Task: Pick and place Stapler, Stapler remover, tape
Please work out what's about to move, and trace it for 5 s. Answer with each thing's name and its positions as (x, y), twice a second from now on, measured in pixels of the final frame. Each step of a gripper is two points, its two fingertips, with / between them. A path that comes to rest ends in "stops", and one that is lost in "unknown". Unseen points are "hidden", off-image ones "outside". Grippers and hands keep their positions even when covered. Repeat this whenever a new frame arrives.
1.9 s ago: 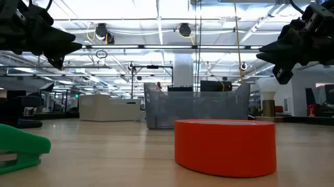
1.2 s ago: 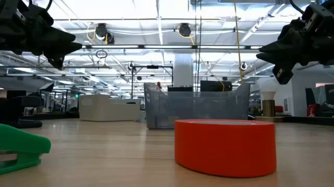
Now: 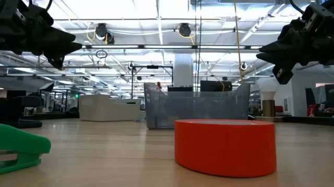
robot's left gripper: (82, 46)/(77, 39) (82, 46)/(77, 39) (82, 46)/(77, 39) (83, 46)/(78, 41) (80, 10)/outside (99, 25)/(97, 15) (131, 15)/(134, 4) (127, 38)/(133, 28) (59, 69)/(67, 67) (54, 69)/(52, 66) (57, 69)/(51, 67)
robot's right gripper: (259, 54)/(257, 59) (256, 53)/(255, 58) (251, 44)/(251, 49) (253, 32)/(251, 37) (252, 32)/(251, 37) (252, 33)/(251, 38) (252, 34)/(251, 39) (251, 38)/(250, 43) (251, 40)/(250, 45) stops

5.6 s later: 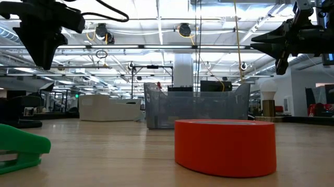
black stapler: (15, 112) (15, 112) (15, 112) (15, 112) (16, 111) (17, 111) (22, 107) (46, 88) (90, 57) (98, 67) (106, 78)
robot's left gripper: (46, 71)/(39, 69) (34, 84)/(22, 85) (16, 93)/outside (14, 98)/outside (21, 103)/outside (6, 118)/outside (2, 119)/outside (37, 92)/(35, 92) (92, 56)/(97, 56) (113, 60)/(119, 60) (107, 87)/(113, 88)

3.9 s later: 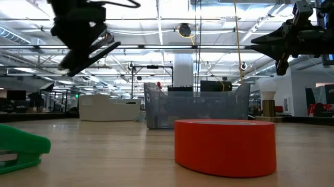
black stapler: (89, 55) (97, 65) (105, 76) (113, 86) (109, 91) (108, 94) (108, 95) (107, 95) (106, 97) (106, 104) hidden
robot's left gripper: (84, 62)/(88, 61) (112, 55)/(119, 54) (109, 84)/(115, 84) (107, 90)/(112, 91) (100, 92)/(105, 94) (100, 97)/(105, 98) (98, 96)/(103, 98) (98, 96)/(103, 98) (97, 96)/(102, 98) (98, 104)/(103, 106) (97, 103)/(103, 106)

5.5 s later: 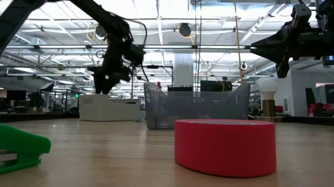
robot's left gripper: (96, 94)/(101, 96) (100, 51)/(107, 48) outside outside outside outside outside outside outside outside outside

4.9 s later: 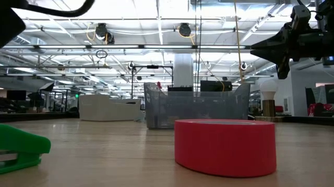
pale mint stapler: hidden hidden hidden (109, 20) (135, 48) (129, 67) (125, 87) (120, 97) (114, 102) hidden hidden
robot's left gripper: outside outside outside (108, 27)/(119, 21) (131, 56)/(137, 55) (121, 68)/(127, 69) (116, 95)/(121, 96) (106, 100)/(110, 101) (97, 105)/(101, 106) (92, 106)/(99, 109) (103, 97)/(112, 100)

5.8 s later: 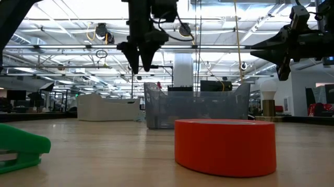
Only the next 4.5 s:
robot's left gripper: (135, 73)/(145, 72) (146, 64)/(159, 59) (173, 36)/(188, 24) (151, 26)/(163, 10) (128, 40)/(135, 24) (127, 41)/(134, 26) (127, 40)/(134, 25) (128, 40)/(134, 25) (128, 40)/(133, 26) (129, 41)/(135, 27)
robot's right gripper: (251, 51)/(250, 55) (254, 47)/(253, 52) (262, 29)/(259, 34) (264, 17)/(260, 23) (300, 57)/(298, 62) outside outside outside outside outside

